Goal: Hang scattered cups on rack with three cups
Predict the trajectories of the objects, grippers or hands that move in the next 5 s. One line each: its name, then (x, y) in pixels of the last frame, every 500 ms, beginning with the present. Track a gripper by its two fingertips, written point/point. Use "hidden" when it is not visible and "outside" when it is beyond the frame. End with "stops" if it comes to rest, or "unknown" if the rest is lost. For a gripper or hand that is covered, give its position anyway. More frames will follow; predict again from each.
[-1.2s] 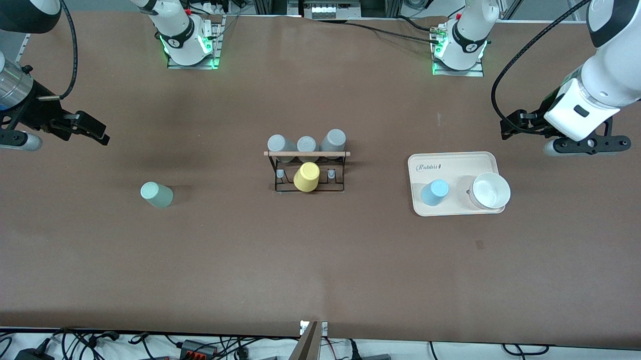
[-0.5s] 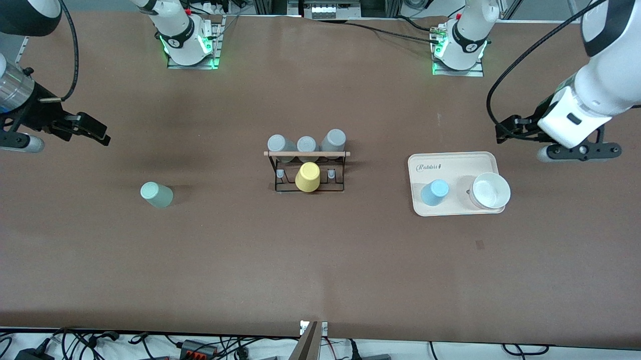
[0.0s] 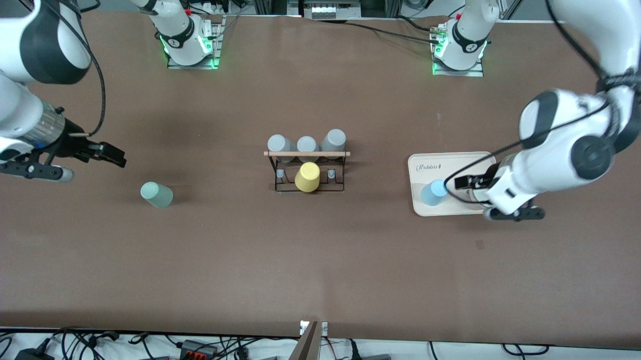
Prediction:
pale green cup: (156, 194) (156, 194) (156, 194) (156, 194) (157, 194) (163, 192) (170, 191) (200, 185) (252, 176) (278, 176) (281, 180)
light blue cup: (434, 192) (434, 192) (434, 192) (433, 192) (426, 197) (388, 189) (350, 181) (332, 178) stops
robot's left gripper: (457, 187)/(487, 186) (432, 203)/(458, 202) (430, 193)/(456, 193) (426, 192)/(449, 192) (421, 195)/(439, 196) (386, 186)/(406, 184) (326, 170)/(345, 163) (327, 176)/(346, 170) (334, 185)/(358, 176) (428, 183)/(460, 173) (476, 153)/(514, 142)
robot's right gripper: (89, 159)/(122, 164) (116, 185)/(146, 187) (126, 195)/(154, 194) (132, 192)/(159, 192) (138, 192)/(162, 192) (142, 194)/(161, 193) (136, 192)/(157, 189) (178, 181)/(200, 181) (236, 167)/(257, 169) (264, 165)/(285, 168) (268, 173)/(288, 176)

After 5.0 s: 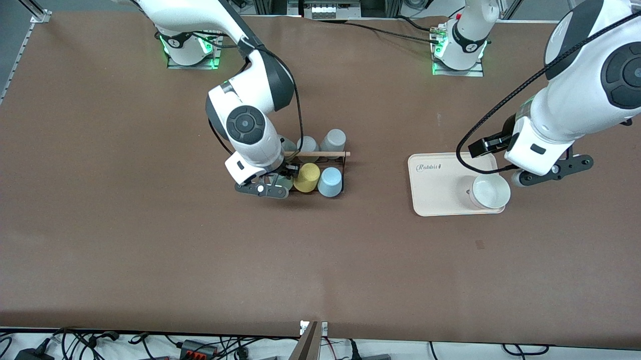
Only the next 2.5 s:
robot's left gripper: (476, 153)/(514, 142) (493, 156)/(532, 153) (480, 144)/(519, 142) (485, 141)/(523, 139) (480, 140)/(516, 137) (480, 138)/(516, 135)
robot's right gripper: (268, 173)/(288, 176) (270, 174)/(291, 177) (214, 190)/(246, 198) (105, 184)/(139, 191) (59, 158)/(96, 162) (69, 138)/(104, 142)

